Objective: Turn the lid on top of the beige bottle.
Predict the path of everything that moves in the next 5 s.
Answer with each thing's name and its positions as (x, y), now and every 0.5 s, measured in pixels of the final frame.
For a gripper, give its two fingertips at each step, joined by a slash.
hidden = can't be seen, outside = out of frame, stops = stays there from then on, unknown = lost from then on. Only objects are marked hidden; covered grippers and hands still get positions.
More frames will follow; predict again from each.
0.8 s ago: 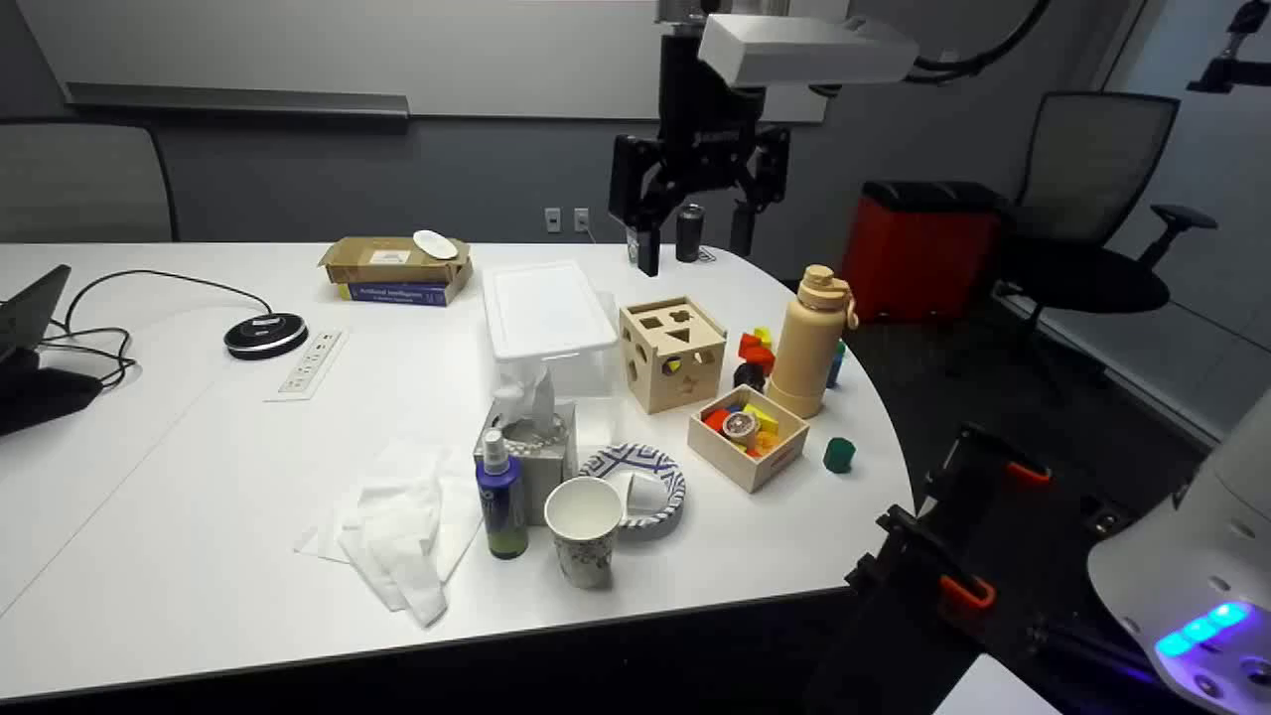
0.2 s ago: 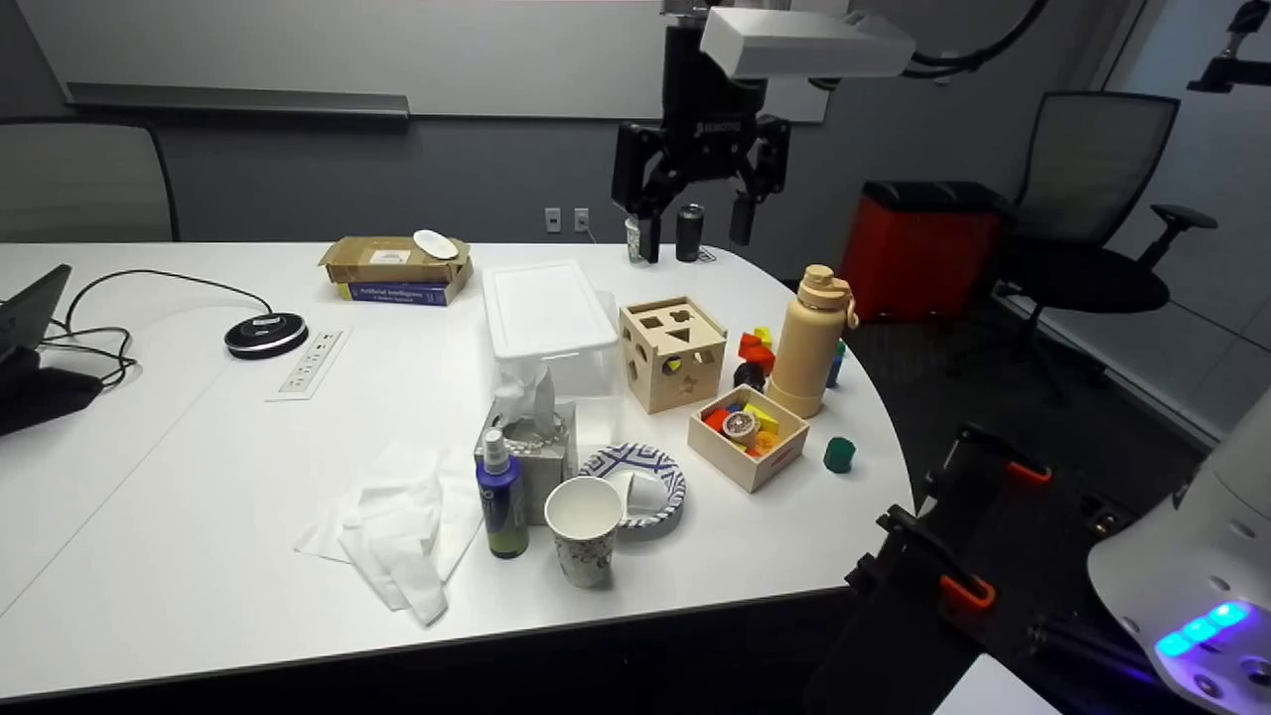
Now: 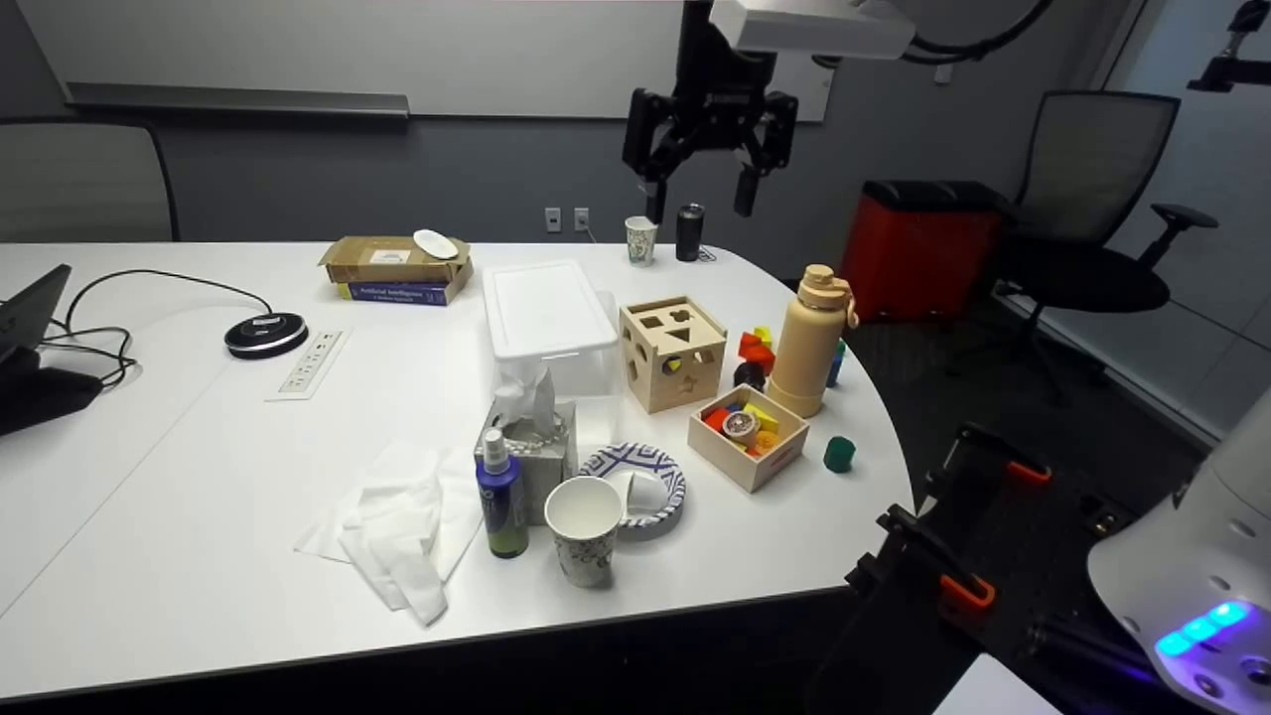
gripper: (734, 214)/(654, 220) (812, 143)/(740, 131) (839, 167)/(772, 156) (843, 202)/(781, 195) (857, 235)/(796, 230) (854, 264)/(796, 260) (840, 275)/(795, 272) (830, 276)/(802, 274) (822, 276)/(794, 276) (822, 275)/(795, 277) (828, 277)/(804, 282)

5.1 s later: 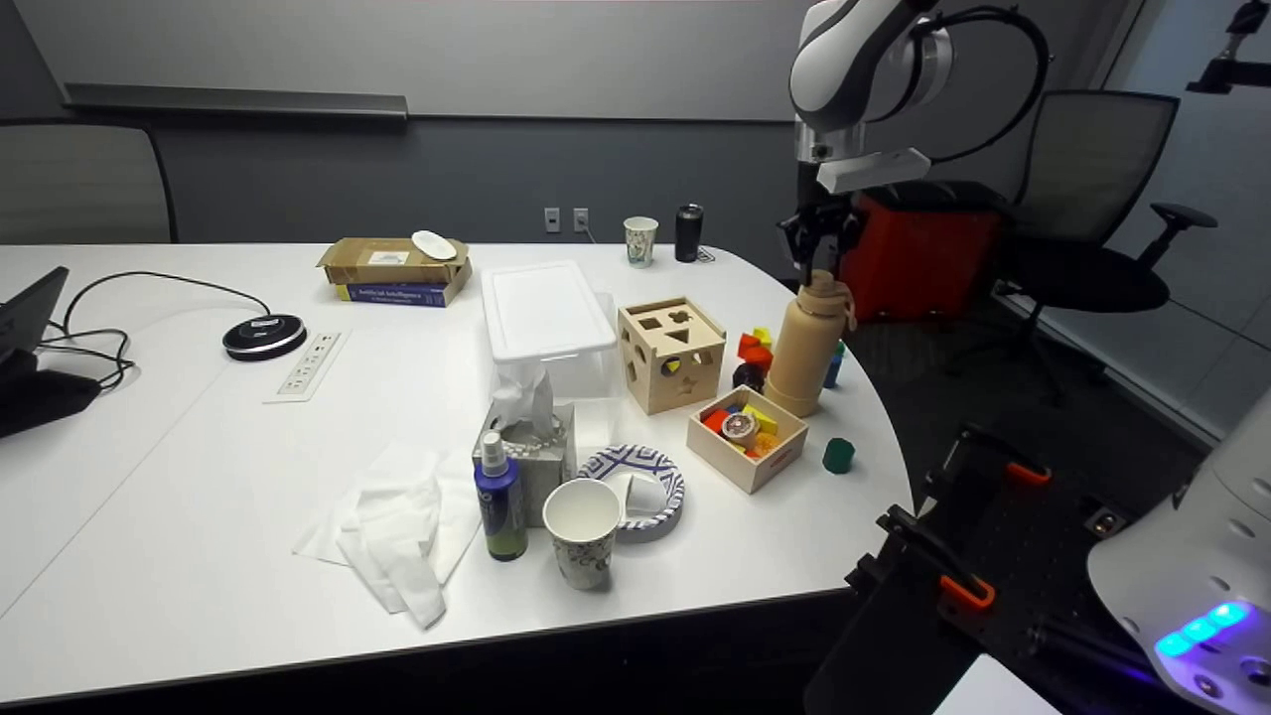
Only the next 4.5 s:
gripper: (831, 277)/(807, 283) (830, 276)/(807, 282) (820, 271)/(799, 279) (814, 270)/(796, 281) (819, 267)/(804, 279) (817, 268)/(804, 280) (820, 267)/(809, 279) (815, 262)/(805, 277) (808, 241)/(788, 268) (799, 201)/(765, 221)

